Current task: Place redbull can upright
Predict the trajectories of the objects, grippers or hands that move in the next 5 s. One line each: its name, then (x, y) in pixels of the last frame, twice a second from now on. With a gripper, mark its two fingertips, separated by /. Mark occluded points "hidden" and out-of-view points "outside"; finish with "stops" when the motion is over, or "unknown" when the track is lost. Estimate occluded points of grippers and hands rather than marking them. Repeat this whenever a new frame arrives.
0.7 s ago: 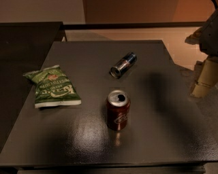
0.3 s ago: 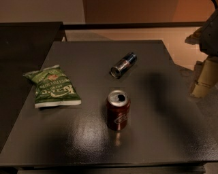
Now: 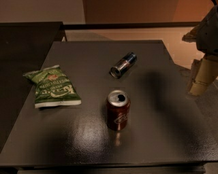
blue and silver Red Bull can: (124, 65) (124, 65) (124, 65) (124, 65) (124, 65) (124, 65) (124, 65) (124, 64) (124, 62) (124, 59) (123, 52)
robot gripper: (182, 40)/(190, 98) (162, 35)/(176, 88) (144, 32)/(164, 79) (127, 32)/(153, 73) (116, 38)/(146, 73) (108, 45)/(142, 74) (104, 53)/(141, 77) (107, 56)/(135, 74) (111, 59)/(130, 72) (114, 57)/(125, 67) (114, 48)/(122, 60)

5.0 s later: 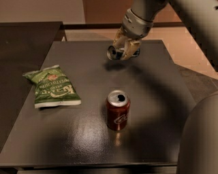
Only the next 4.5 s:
blue and silver Red Bull can: (123, 52) (124, 51) (124, 51) (125, 50) (125, 52) (126, 53) (126, 55) (126, 58) (126, 60) (126, 62)
robot gripper: (114, 48)/(122, 60) (117, 45)/(120, 57) (119, 43)/(119, 55) (121, 41)/(118, 53) (122, 42)/(119, 53) (124, 44)/(121, 53) (124, 46)/(121, 55) (125, 49)/(121, 58) (125, 52)/(122, 61) (123, 51)/(120, 63)

